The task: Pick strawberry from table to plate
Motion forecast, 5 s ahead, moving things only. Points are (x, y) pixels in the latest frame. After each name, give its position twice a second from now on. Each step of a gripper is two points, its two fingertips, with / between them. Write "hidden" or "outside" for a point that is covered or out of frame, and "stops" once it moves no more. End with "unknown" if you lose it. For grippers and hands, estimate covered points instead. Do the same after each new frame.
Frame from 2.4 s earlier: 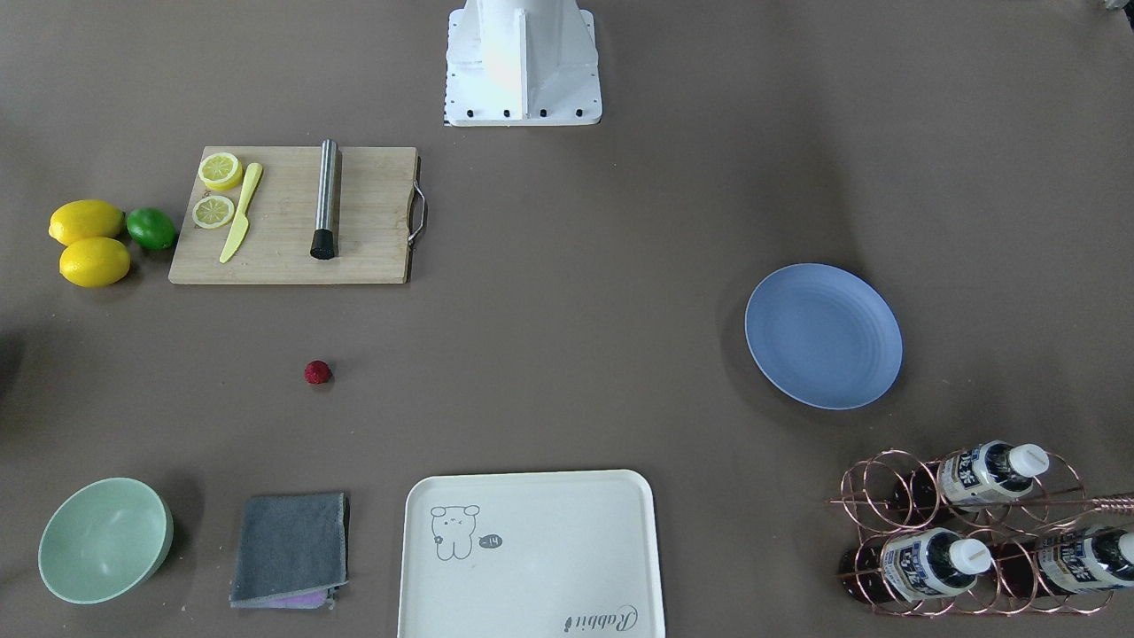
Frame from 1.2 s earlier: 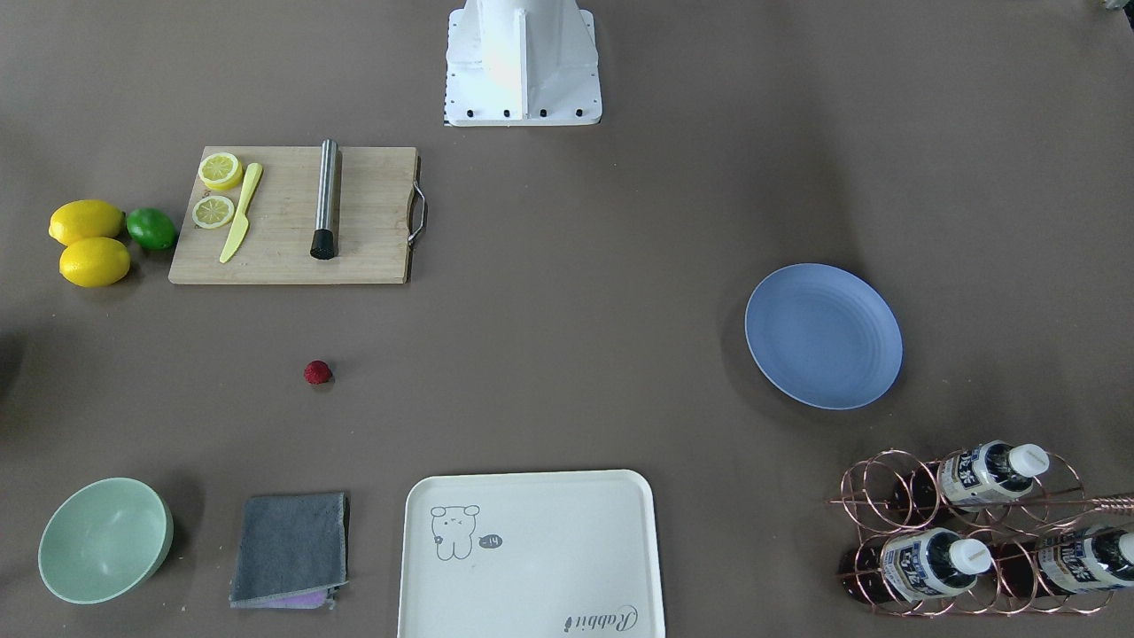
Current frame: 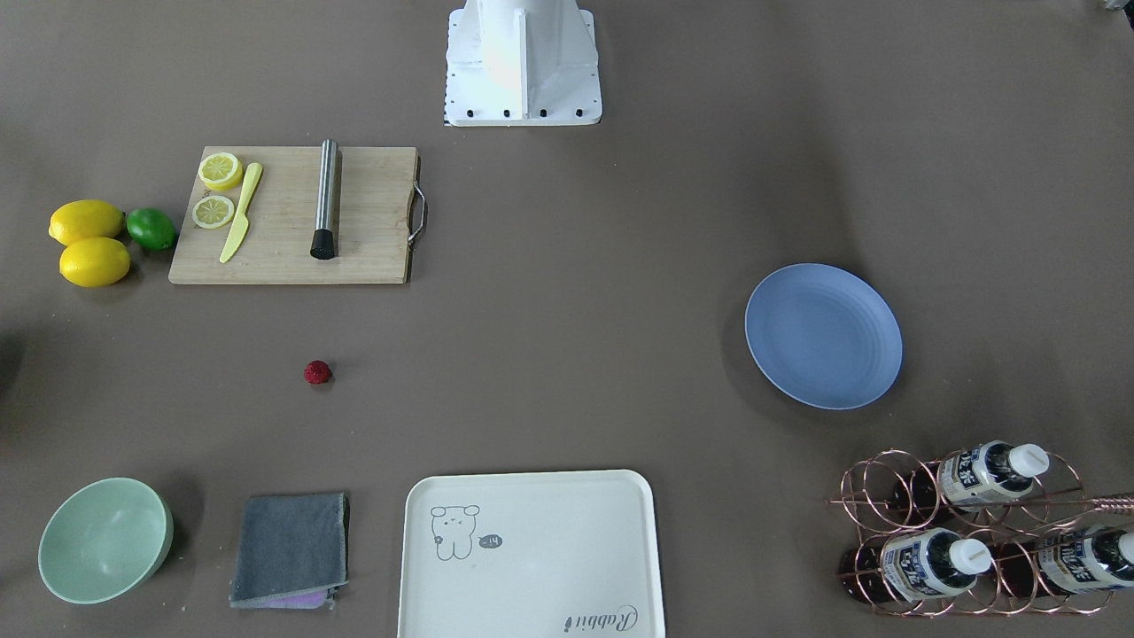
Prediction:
robot's left gripper: outside outside outside outside outside outside/(1122, 258) (1054, 318)/(997, 305) (935, 345)/(882, 330) (910, 349)/(879, 340) (911, 351)/(882, 344) (889, 353)/(884, 352)
robot's right gripper: outside outside outside outside outside outside outside (17, 295)/outside stops

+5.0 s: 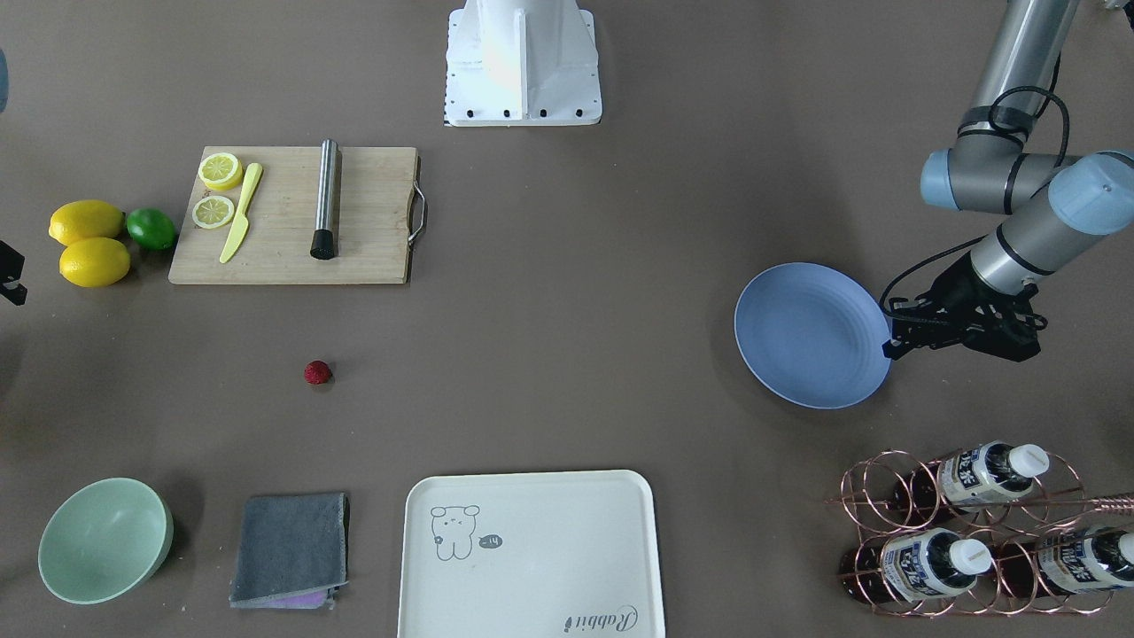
blue plate: (813, 335) (799, 349) (732, 361) (637, 370) (587, 359) (544, 349) stops
robot's left gripper: (889, 354)/(884, 352) (878, 359)/(877, 359) (834, 373)/(833, 373) (718, 371)/(716, 371) (642, 356)/(641, 356) (623, 345)/(622, 344) (639, 340)/(611, 335) (764, 348)/(706, 336) (997, 344)/(933, 326) outside/(1120, 291) outside
robot's right gripper: (21, 299)/outside (21, 298)/outside (21, 298)/outside (21, 298)/outside (20, 296)/outside (21, 295)/outside (24, 297)/outside (91, 309)/(9, 319) (243, 319)/(170, 325) (324, 337)/(254, 343) (335, 375)/(271, 382)

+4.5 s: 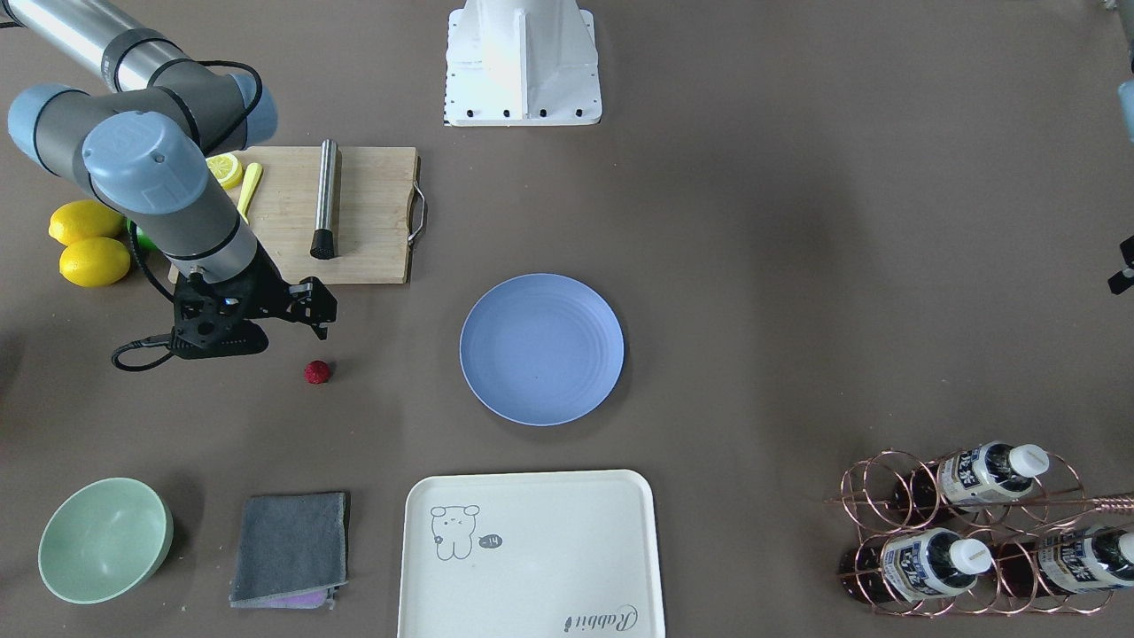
red strawberry: (317, 372) (317, 372) (318, 372) (323, 370) (328, 369) (408, 352) hidden hidden hidden hidden hidden
robot's left gripper: outside/(1112, 293) outside outside outside outside outside outside outside stops
robot's right gripper: (321, 335)/(251, 341) (335, 374)/(270, 381) (344, 376)/(287, 383) (345, 379)/(298, 382) (343, 377)/(321, 379) (418, 363)/(395, 363) (507, 336)/(485, 334) (545, 334)/(523, 331) (546, 345)/(524, 342) stops

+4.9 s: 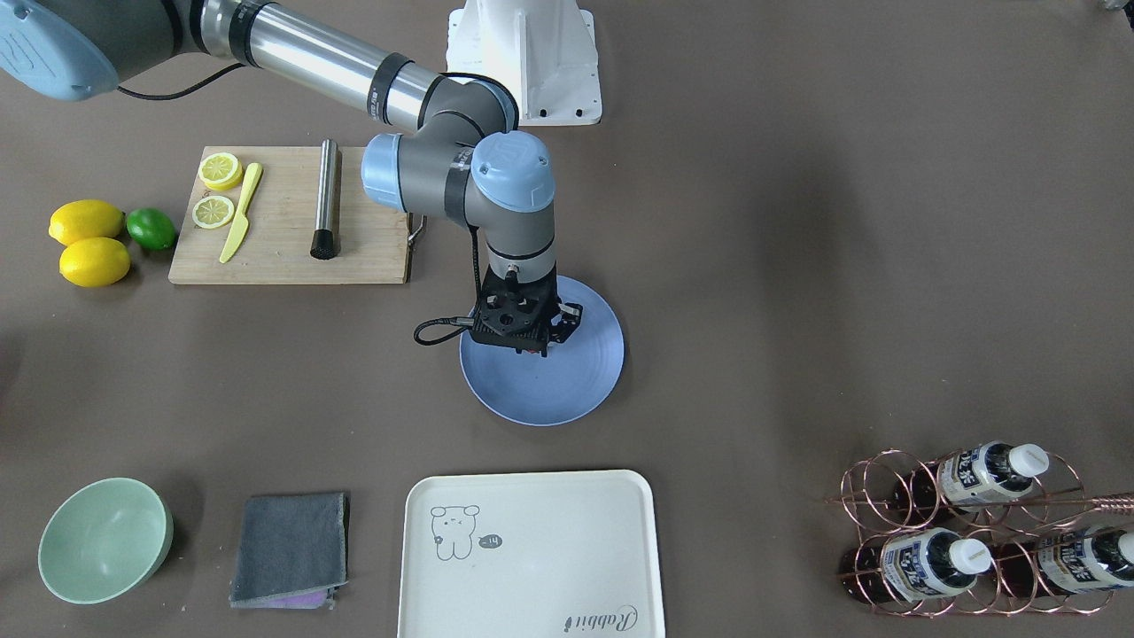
robot's right gripper: (544, 353)/(523, 351) (560, 351)/(515, 346) (549, 368)/(482, 362) (383, 366)/(305, 367) (205, 337)/(116, 344) outside outside outside outside stops

